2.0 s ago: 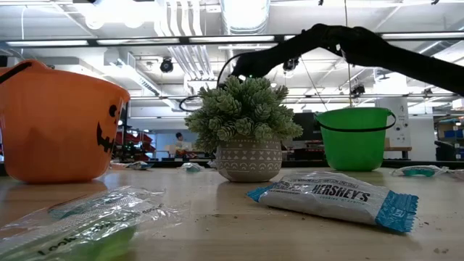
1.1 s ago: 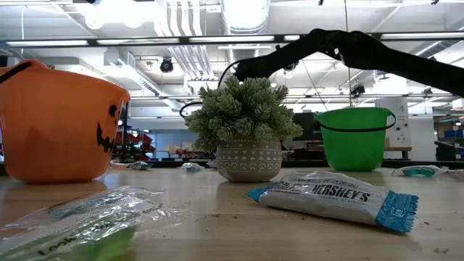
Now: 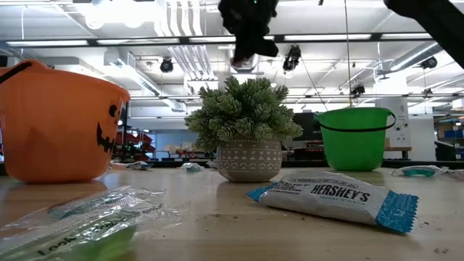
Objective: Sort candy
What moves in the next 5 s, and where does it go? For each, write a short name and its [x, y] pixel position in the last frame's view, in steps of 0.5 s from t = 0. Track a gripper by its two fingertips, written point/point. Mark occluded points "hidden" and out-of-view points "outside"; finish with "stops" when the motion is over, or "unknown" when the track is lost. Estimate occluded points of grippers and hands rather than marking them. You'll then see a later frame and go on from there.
dark red wrapped candy: [240, 62] [207, 1] hidden hidden hidden hidden hidden hidden hidden hidden hidden
robot's left gripper: [110, 2]/outside outside outside outside outside outside outside outside outside outside outside
robot's right gripper: [238, 61]/[238, 61] outside outside outside outside outside outside outside outside outside [314, 22]/[322, 29]

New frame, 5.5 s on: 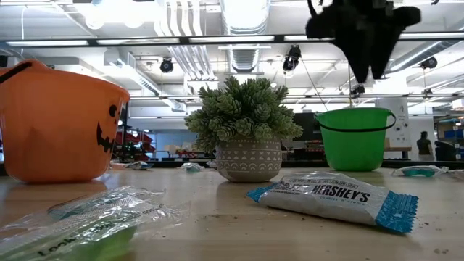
red candy in clear wrapper: [460, 174] [460, 174] [460, 174] [460, 174] [448, 164] [391, 112] [335, 60] hidden hidden hidden hidden
robot's right gripper: [366, 68]/[379, 67] [425, 96]/[444, 91] [455, 123]/outside outside outside outside [337, 68]/[337, 68] outside outside outside outside

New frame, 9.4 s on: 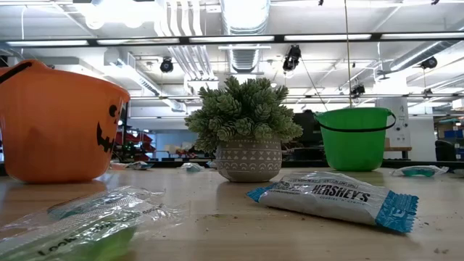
robot's right gripper: outside outside [244, 40]/[249, 47] [249, 55]/[253, 64] [278, 58]/[284, 67] [240, 71]/[246, 79] [226, 104]/[232, 112] [225, 139]/[231, 144] [226, 148]/[232, 153] [224, 154]/[231, 159] [225, 162]/[231, 166]

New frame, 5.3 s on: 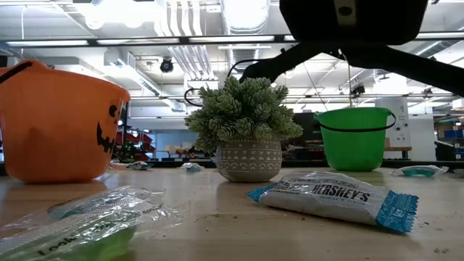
white wrapped candy bar: [223, 160] hidden hidden hidden [333, 82] [345, 88] [357, 95] hidden hidden hidden hidden
robot's left gripper: outside outside outside outside outside outside outside outside outside outside [116, 14]/[127, 11]
robot's right gripper: [228, 164]/[229, 164] [230, 143]/[231, 143] [254, 93]/[254, 93] [297, 86]/[297, 86] [324, 82]/[324, 82] [354, 81]/[354, 81] [367, 94]/[368, 94] [356, 91]/[364, 95] [353, 91]/[363, 95] [354, 91]/[361, 95] [348, 92]/[353, 97]

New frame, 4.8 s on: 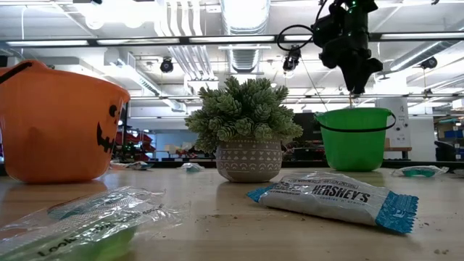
robot's left gripper: [102, 3]/outside [111, 26]/[122, 26] [127, 56]/[136, 54] [126, 96]/[133, 93] [128, 118]/[134, 116] [118, 115]/[127, 113] [105, 136]/[118, 132] [96, 145]/[110, 143] [88, 159]/[104, 158] [84, 170]/[99, 169] [88, 167]/[90, 167]
robot's right gripper: [351, 91]/[358, 96] [348, 92]/[352, 97] [348, 92]/[352, 97] [347, 92]/[353, 97] [345, 92]/[352, 97] [345, 92]/[353, 97] [345, 92]/[352, 97] [343, 93]/[350, 97] stops

